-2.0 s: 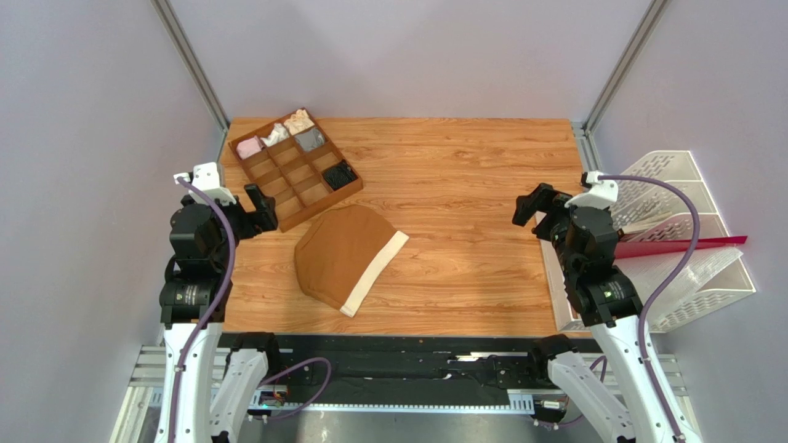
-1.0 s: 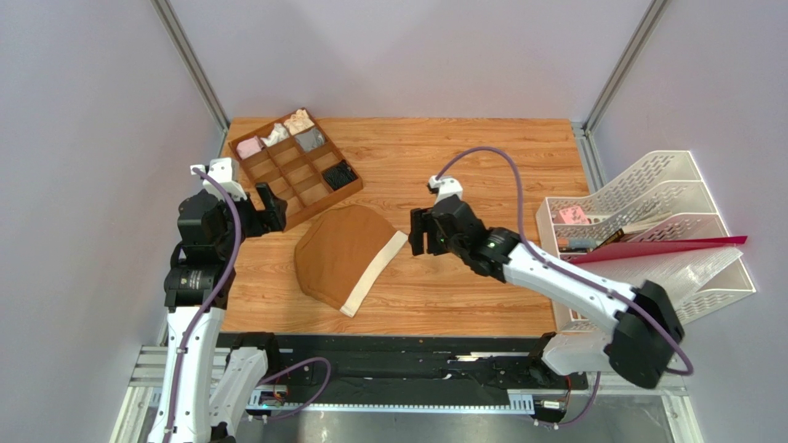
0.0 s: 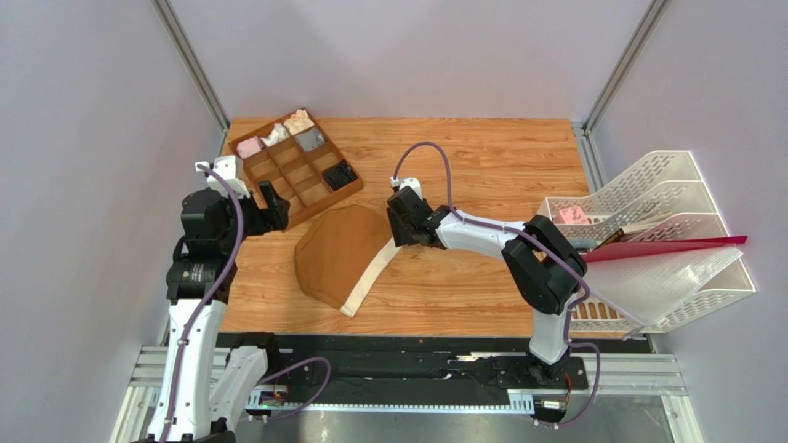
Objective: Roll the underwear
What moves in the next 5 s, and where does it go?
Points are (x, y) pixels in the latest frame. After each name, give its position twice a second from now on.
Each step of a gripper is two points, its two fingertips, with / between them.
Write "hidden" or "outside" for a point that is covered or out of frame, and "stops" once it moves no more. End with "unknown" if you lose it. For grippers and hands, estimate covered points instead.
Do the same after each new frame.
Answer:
brown underwear with cream waistband: (346, 256) (346, 255) (352, 254) (385, 247) (410, 246) (411, 246) (411, 246) (411, 246) (411, 246) (407, 249) (404, 251)
robot's left gripper: (254, 206)/(288, 202) (256, 206)/(290, 202) (259, 206)/(290, 203) (305, 222)/(331, 225) (339, 255)/(364, 258) (328, 236)/(354, 237) (318, 230)/(345, 233) (315, 232)/(342, 235) (315, 232)/(341, 235) (310, 231)/(338, 233) (302, 227)/(330, 229)
robot's right gripper: (401, 236)/(418, 231) (400, 235)/(413, 231) (407, 232)/(407, 231) (443, 232)/(443, 232) (462, 237)/(474, 236) (435, 235)/(459, 228) (400, 298)/(411, 289) (399, 303)/(406, 296) (400, 301)/(403, 297) (392, 305)/(392, 305) (390, 291)/(390, 291)

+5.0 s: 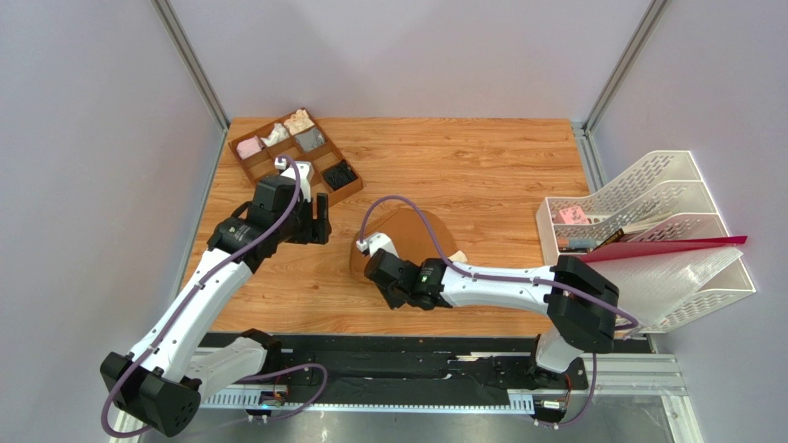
brown underwear with cream waistband: (404, 251) (404, 247) (407, 242) (413, 238) (418, 237) (421, 235) (421, 234) (421, 233) stops
robot's left gripper: (302, 227)/(330, 229) (322, 233)/(349, 238) (330, 233)/(357, 237) (340, 233)/(366, 238) (349, 234)/(375, 238) (360, 227)/(380, 231) (363, 230)/(378, 233) (370, 231)/(386, 234) (374, 233)/(387, 236) (384, 231)/(384, 231) (391, 210)/(391, 210)
robot's right gripper: (390, 291)/(390, 291) (419, 272)/(419, 272) (433, 263)/(433, 263) (449, 258)/(449, 258) (458, 259)/(458, 259) (460, 252)/(461, 252) (462, 251)/(463, 251) (462, 249)/(462, 249) (461, 249)/(462, 249) (462, 247)/(462, 247) (464, 234)/(465, 234)

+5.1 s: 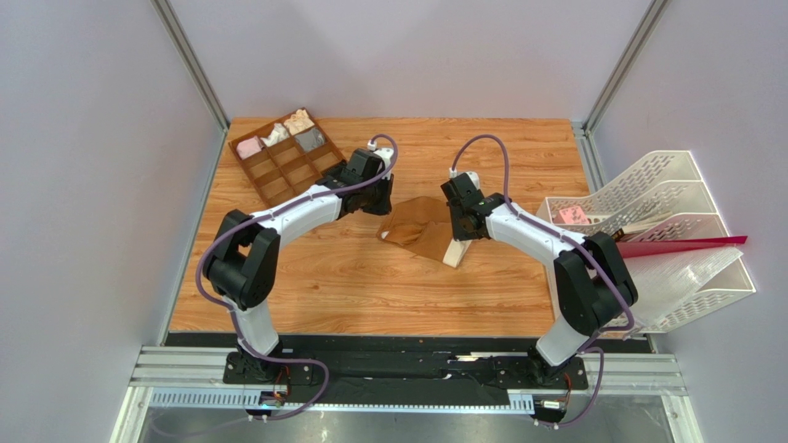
robot's left gripper: (392, 210)/(392, 210) (388, 222)/(392, 223) (385, 230)/(391, 232) (383, 232)/(390, 233) (383, 231)/(390, 232) (376, 222)/(392, 225) (375, 246)/(392, 247) (399, 257)/(414, 258) (421, 258)/(436, 259) (428, 262)/(443, 263) (427, 264)/(440, 265)
robot's right gripper: (466, 234)/(466, 234) (468, 238)/(469, 238) (464, 239)/(473, 238) (461, 239)/(468, 239) (452, 259)/(455, 259) (452, 262)/(454, 262) (428, 272)/(434, 271) (451, 249)/(461, 248) (455, 251)/(464, 249) (453, 252)/(459, 251) (455, 252)/(456, 252)

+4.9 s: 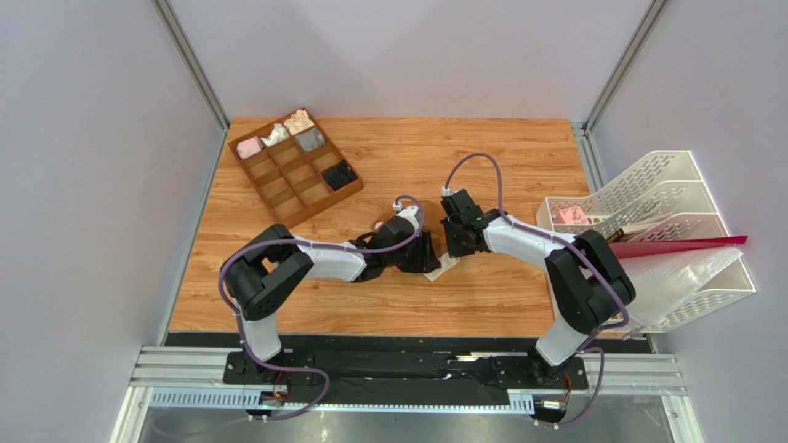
robot's left gripper: (427, 264)/(440, 265) (427, 264)/(440, 265) (417, 266)/(431, 267) (409, 259)/(424, 261) (405, 262)/(421, 264) (412, 261)/(427, 263) (418, 260)/(433, 262) (419, 260)/(434, 261) (410, 259)/(426, 261) (396, 279)/(411, 279) (405, 279)/(414, 278)
robot's right gripper: (455, 252)/(455, 252) (454, 248)/(456, 248) (461, 237)/(476, 236) (460, 246)/(470, 245) (463, 249)/(469, 249) (464, 249)/(464, 249) (445, 251)/(445, 251) (433, 258)/(433, 258) (437, 261)/(437, 261) (436, 267)/(436, 267) (434, 276)/(434, 276)

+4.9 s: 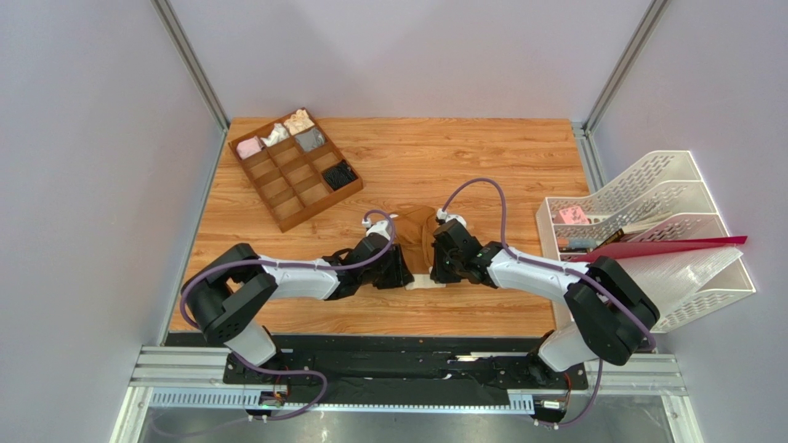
brown underwear with cream waistband: (414, 244) (414, 244) (409, 244) (405, 245) (402, 247) stops
robot's left gripper: (403, 280)/(413, 278) (411, 280)/(411, 280) (409, 279)/(409, 279) (408, 279)/(408, 279) (395, 281)/(399, 281) (379, 282)/(395, 281) (385, 276)/(401, 273) (394, 271)/(405, 268) (400, 273)/(400, 273) stops
robot's right gripper: (434, 276)/(434, 276) (433, 277)/(434, 277) (423, 270)/(424, 270) (410, 280)/(411, 280) (406, 283)/(407, 283) (406, 282)/(406, 282) (406, 282)/(406, 282) (405, 282)/(406, 282) (400, 283)/(416, 280) (416, 269)/(428, 268) (417, 281)/(426, 280)

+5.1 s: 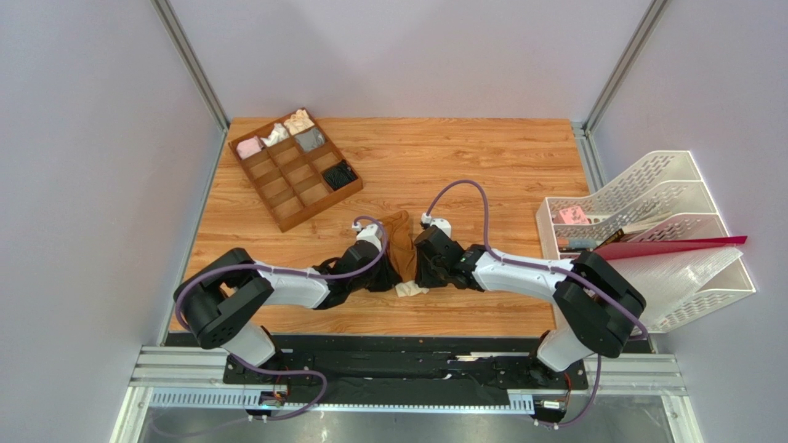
brown underwear with cream waistband: (398, 251) (395, 252) (395, 253) (398, 276) (399, 285) (399, 286) stops
robot's left gripper: (401, 278)/(401, 278) (393, 285)/(402, 283) (400, 287)/(400, 287) (394, 305)/(394, 305) (392, 316)/(392, 316) (391, 318)/(391, 318) (391, 318)/(391, 318) (390, 318)/(390, 318) stops
robot's right gripper: (418, 281)/(423, 280) (416, 279)/(416, 279) (416, 279)/(417, 279) (419, 265)/(435, 264) (403, 279)/(416, 272) (403, 283)/(405, 281) (392, 269)/(393, 268) (392, 271)/(401, 265) (409, 239)/(425, 233) (407, 251)/(419, 248) (402, 248)/(407, 247)

